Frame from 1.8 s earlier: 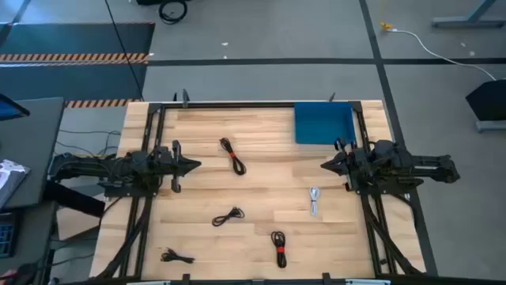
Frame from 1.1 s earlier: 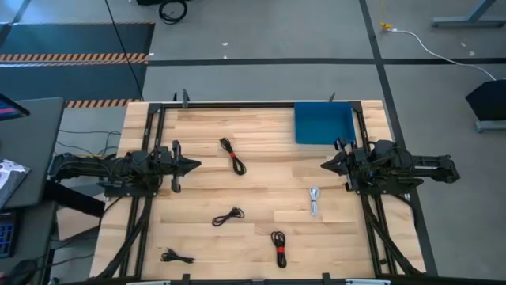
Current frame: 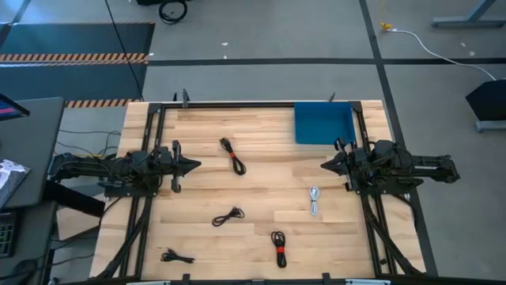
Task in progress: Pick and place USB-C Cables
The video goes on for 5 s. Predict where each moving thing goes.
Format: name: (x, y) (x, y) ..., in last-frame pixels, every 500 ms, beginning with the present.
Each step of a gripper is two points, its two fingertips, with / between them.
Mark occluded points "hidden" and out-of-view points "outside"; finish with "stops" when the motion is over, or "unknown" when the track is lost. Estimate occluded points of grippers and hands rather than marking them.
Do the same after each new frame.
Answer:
robot's left gripper: (201, 163)/(201, 164) (201, 163)/(201, 163) (198, 159)/(198, 159) (198, 156)/(199, 159) (210, 145)/(212, 159) (227, 145)/(222, 158) (239, 147)/(229, 155) (239, 151)/(232, 159) (239, 145)/(232, 153) (234, 148)/(227, 157) (234, 152)/(227, 159)
robot's right gripper: (321, 166)/(321, 166) (321, 166)/(321, 166) (321, 166)/(321, 166) (325, 162)/(325, 162) (333, 157)/(333, 157) (331, 159)/(330, 157) (326, 156)/(325, 150) stops

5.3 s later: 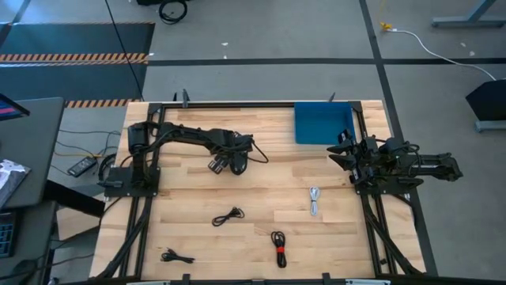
black cable with red strap: (233, 157) (253, 150) (295, 123) (307, 121) (308, 128) (307, 132) (305, 132) (304, 131) (311, 126) (323, 122) (323, 128)
robot's left gripper: (233, 153)/(228, 160) (248, 148)/(247, 150) (294, 120)/(294, 123) (309, 118)/(309, 121) (310, 127)/(310, 131) (307, 131)/(307, 135) (308, 131)/(307, 135) (302, 125)/(301, 129) (278, 112)/(279, 124) (262, 131)/(262, 140) (253, 143)/(252, 151)
robot's right gripper: (329, 155)/(328, 149) (330, 153)/(328, 146) (338, 155)/(335, 149) (340, 158)/(337, 151) (328, 139)/(329, 133) (313, 135)/(317, 124) (299, 133)/(307, 117) (303, 125)/(304, 123) (308, 117)/(309, 115) (313, 118)/(314, 116) (311, 126)/(311, 124)

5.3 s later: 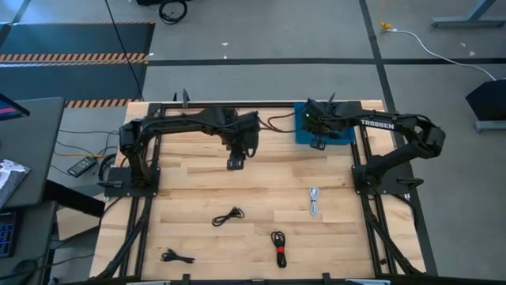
white coiled cable: (314, 200) (314, 200) (314, 200) (314, 200) hidden hidden hidden hidden hidden hidden (320, 139)
robot's left gripper: (245, 151)/(244, 159) (238, 161)/(238, 169) (248, 157)/(247, 165) (271, 151)/(268, 159) (259, 147)/(256, 155) (257, 149)/(255, 158) (255, 153)/(253, 161) (247, 151)/(246, 158) (249, 158)/(249, 164) (248, 172)/(248, 178) (230, 173)/(231, 179)
robot's right gripper: (315, 130)/(316, 128) (319, 136)/(320, 132) (321, 139)/(324, 127) (322, 172)/(323, 160) (324, 204)/(317, 192) (320, 207)/(310, 199) (317, 204)/(311, 199) (310, 178)/(309, 176) (316, 139)/(317, 137) (322, 134)/(323, 130) (313, 135)/(317, 123)

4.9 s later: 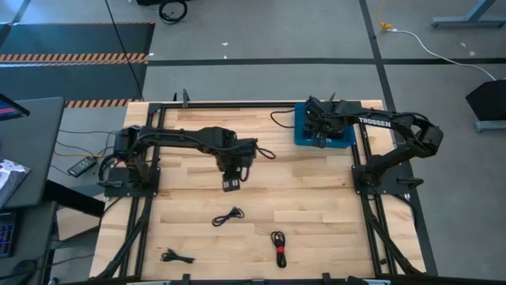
black figure-eight cable: (229, 216) (229, 216) (229, 216) (229, 216) (229, 216) (246, 198) (279, 163) (280, 160) (280, 158) (279, 157) (294, 137)
robot's left gripper: (234, 173)/(234, 179) (230, 188)/(232, 195) (228, 202)/(234, 216) (226, 203)/(230, 217) (229, 207)/(233, 220) (240, 202)/(241, 204) (282, 158)/(283, 161) (284, 156)/(285, 159) (283, 156)/(285, 160) (283, 157)/(285, 163) (271, 146)/(274, 157)
robot's right gripper: (316, 133)/(319, 122) (306, 138)/(309, 126) (300, 151)/(300, 137) (304, 164)/(300, 149) (305, 168)/(300, 153) (305, 168)/(301, 153) (299, 170)/(294, 155) (285, 169)/(281, 154) (283, 161)/(282, 146) (283, 149)/(283, 148) (296, 133)/(296, 132)

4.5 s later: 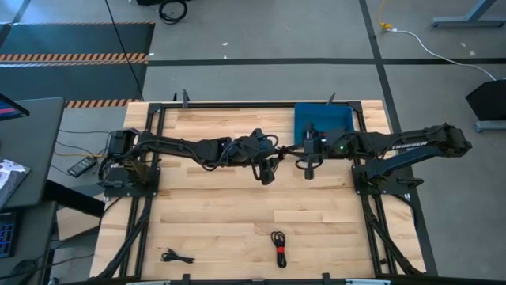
black figure-eight cable: (279, 157) (294, 137) (309, 129) (320, 124) stops
robot's left gripper: (283, 157)/(285, 163) (271, 146)/(274, 157) (245, 177)/(247, 188) (218, 207)/(220, 217) (205, 221)/(208, 232) (191, 241)/(193, 252) (187, 244)/(189, 255) (182, 252)/(183, 264) (179, 256)/(180, 268) (181, 256)/(181, 266) (189, 253)/(189, 255)
robot's right gripper: (283, 149)/(283, 148) (296, 133)/(296, 132) (321, 110)/(322, 109) (323, 112)/(324, 111) (319, 116)/(326, 108) (306, 124)/(313, 113) (298, 142)/(300, 129) (297, 154)/(296, 141) (296, 154)/(296, 140) (296, 158)/(295, 144) (296, 162)/(295, 148)

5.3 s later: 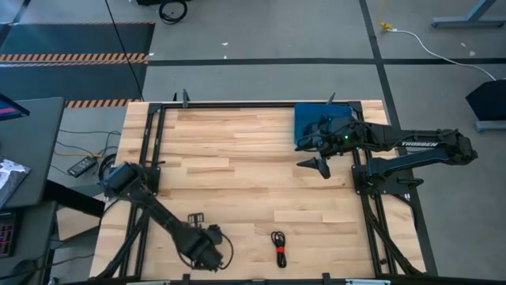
small black bundled cable: hidden hidden (272, 178) (273, 172) (275, 166) (283, 157) (304, 142) (318, 133) stops
robot's left gripper: (201, 240)/(201, 242) (242, 207)/(242, 208) (278, 177)/(278, 179) (283, 165)/(283, 166) (282, 164)/(282, 166) (277, 154)/(279, 162) (273, 157)/(275, 168) (276, 161)/(279, 172) (277, 165)/(279, 176) (276, 165)/(278, 176) (276, 172)/(278, 182)
robot's right gripper: (297, 165)/(295, 151) (298, 161)/(297, 147) (298, 173)/(294, 158) (287, 170)/(283, 155) (280, 164)/(279, 154) (282, 158)/(282, 157) (299, 136)/(299, 136) (318, 120)/(318, 119) (318, 124)/(319, 122) (312, 127)/(316, 118) (305, 141)/(310, 129)

